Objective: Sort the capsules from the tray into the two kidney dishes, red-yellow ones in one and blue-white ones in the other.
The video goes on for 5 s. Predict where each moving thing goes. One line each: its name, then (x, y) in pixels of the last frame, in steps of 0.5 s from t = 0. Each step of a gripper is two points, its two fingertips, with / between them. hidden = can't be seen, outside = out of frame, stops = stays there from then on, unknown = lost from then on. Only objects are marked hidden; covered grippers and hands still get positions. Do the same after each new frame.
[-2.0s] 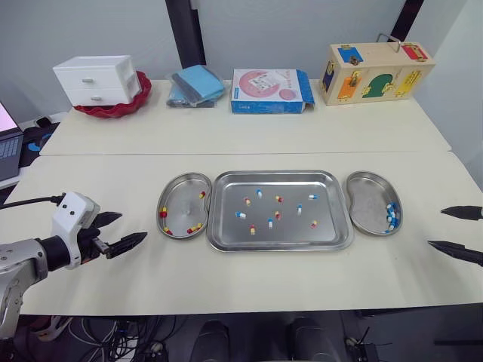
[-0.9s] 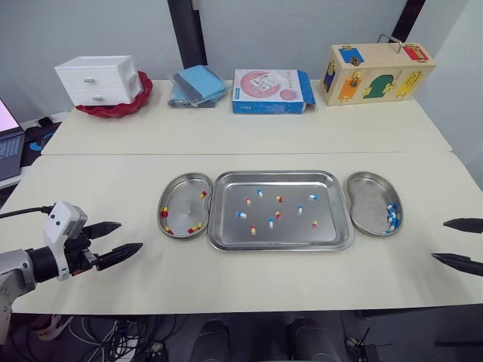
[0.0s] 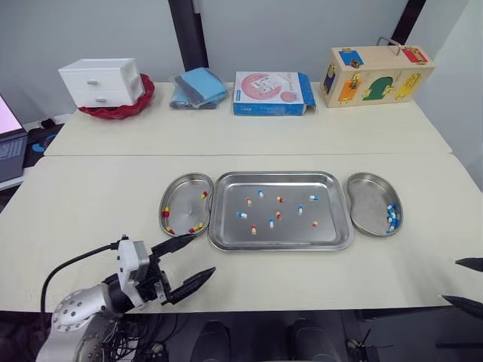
blue-white capsule: (241, 215) (241, 215) (241, 215) (241, 215) (241, 215) (241, 215) (265, 206) (364, 203) (391, 203) (388, 212) (386, 222)
left gripper: (197, 235)/(216, 267) (200, 238)/(220, 271) (201, 240)/(221, 272) (202, 241)/(223, 273) (202, 241)/(224, 273) (203, 241)/(225, 273) (208, 240)/(227, 275) (222, 233)/(236, 275) (230, 223)/(243, 265) (227, 217)/(241, 258) (223, 212)/(239, 251)
right gripper: (455, 262)/(442, 296) (392, 266)/(385, 311) (319, 233)/(314, 264) (247, 201)/(243, 217) (243, 205)/(241, 217) (240, 209)/(239, 217) (264, 203)/(263, 210) (362, 200)/(362, 206) (393, 198)/(388, 205) (405, 190)/(387, 205) (417, 183)/(386, 204)

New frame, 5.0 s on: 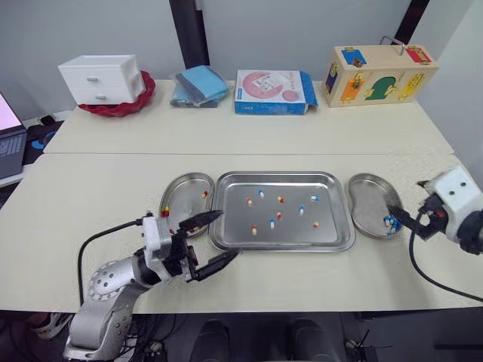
red-yellow capsule: (254, 229) (254, 229) (254, 229) (254, 229) (254, 229) hidden hidden hidden (244, 214) (183, 191) (183, 207)
left gripper: (223, 212)/(239, 251) (187, 234)/(207, 266) (150, 255)/(174, 281) (158, 252)/(181, 278) (218, 222)/(232, 251) (253, 208)/(259, 229) (255, 211)/(260, 227) (257, 213)/(260, 224) (246, 211)/(249, 217) (185, 189)/(189, 194) (178, 190)/(188, 200)
right gripper: (417, 183)/(386, 204) (408, 206)/(383, 231) (399, 228)/(380, 258) (375, 240)/(361, 275) (343, 235)/(330, 273) (334, 233)/(318, 268) (339, 233)/(324, 269) (344, 233)/(331, 270) (347, 231)/(335, 270) (340, 222)/(328, 263) (302, 214)/(294, 262)

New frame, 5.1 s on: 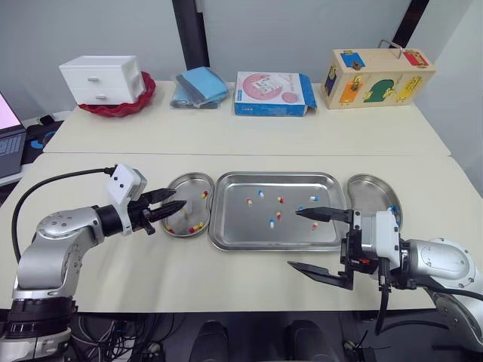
red-yellow capsule: (248, 201) (248, 201) (248, 201) (248, 201) (248, 201) (248, 201) (248, 201) (248, 201) (248, 201) (248, 201) (239, 193)
left gripper: (177, 191)/(187, 201) (171, 192)/(191, 215) (123, 243)/(149, 261) (120, 257)/(148, 275) (137, 255)/(164, 276) (157, 250)/(182, 275) (208, 192)/(232, 217) (234, 183)/(256, 203) (242, 184)/(255, 199) (251, 194)/(259, 204) (239, 188)/(245, 195)
right gripper: (295, 213)/(288, 262) (296, 213)/(285, 259) (381, 233)/(361, 262) (407, 246)/(387, 272) (379, 247)/(361, 276) (342, 244)/(325, 278) (350, 236)/(330, 266) (338, 219)/(316, 252) (331, 219)/(309, 250) (328, 219)/(306, 250) (330, 224)/(310, 256)

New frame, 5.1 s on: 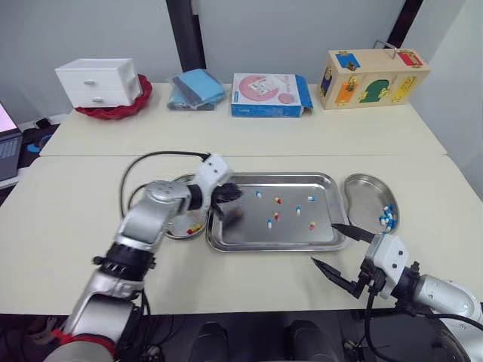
red-yellow capsule: (238, 191) (214, 200) (190, 209) hidden (177, 213) stops
left gripper: (237, 186)/(242, 193) (208, 185)/(219, 194) (179, 183)/(195, 194) (167, 186)/(188, 202) (167, 194)/(190, 213) (161, 213)/(183, 234) (150, 237)/(172, 262) (152, 251)/(172, 281) (203, 229)/(220, 265) (212, 225)/(229, 261) (212, 225)/(229, 261)
right gripper: (331, 225)/(311, 257) (314, 220)/(299, 257) (297, 215)/(286, 256) (290, 214)/(282, 257) (296, 216)/(286, 256) (330, 226)/(316, 262) (380, 243)/(363, 274) (414, 255)/(394, 283) (380, 254)/(358, 284) (291, 215)/(278, 228) (276, 217)/(265, 231)

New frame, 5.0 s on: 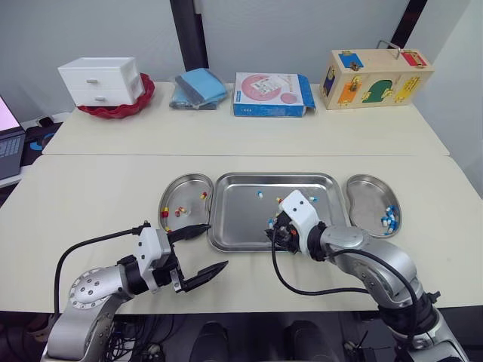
blue-white capsule: (271, 223) (269, 225) (267, 226) (282, 220) hidden hidden hidden (381, 218) stops
left gripper: (212, 225)/(229, 261) (213, 225)/(230, 260) (213, 225)/(231, 260) (220, 230)/(234, 269) (236, 234)/(245, 280) (212, 240)/(225, 282) (163, 250)/(181, 282) (124, 261)/(147, 285) (135, 265)/(158, 290) (180, 241)/(204, 268) (209, 226)/(233, 254)
right gripper: (276, 217)/(265, 231) (272, 219)/(264, 230) (268, 222)/(264, 230) (283, 216)/(280, 223) (348, 210)/(346, 215) (387, 218)/(380, 229) (399, 234)/(385, 255) (408, 248)/(389, 277) (401, 250)/(383, 281) (373, 243)/(355, 275) (333, 225)/(317, 252)

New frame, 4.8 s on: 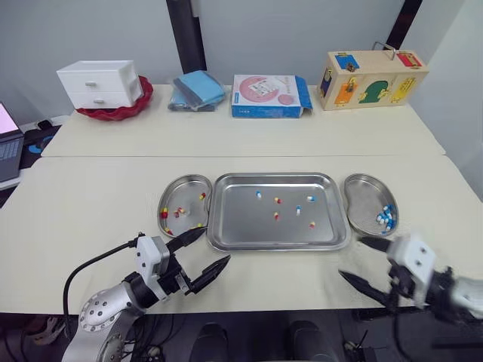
blue-white capsule: (260, 194) hidden hidden (261, 190) (263, 184) hidden hidden hidden (374, 219) stops
left gripper: (208, 227)/(231, 255) (212, 225)/(237, 252) (216, 223)/(240, 250) (219, 224)/(242, 253) (229, 232)/(246, 268) (240, 240)/(250, 285) (242, 241)/(252, 288) (212, 243)/(228, 281) (147, 261)/(173, 281) (135, 268)/(163, 284) (186, 238)/(210, 257)
right gripper: (357, 239)/(338, 271) (297, 204)/(284, 224) (260, 185)/(253, 196) (261, 185)/(257, 192) (302, 185)/(299, 190) (367, 194)/(362, 199) (385, 195)/(371, 202) (388, 208)/(363, 224) (384, 239)/(363, 267) (383, 249)/(365, 280) (366, 244)/(348, 276)

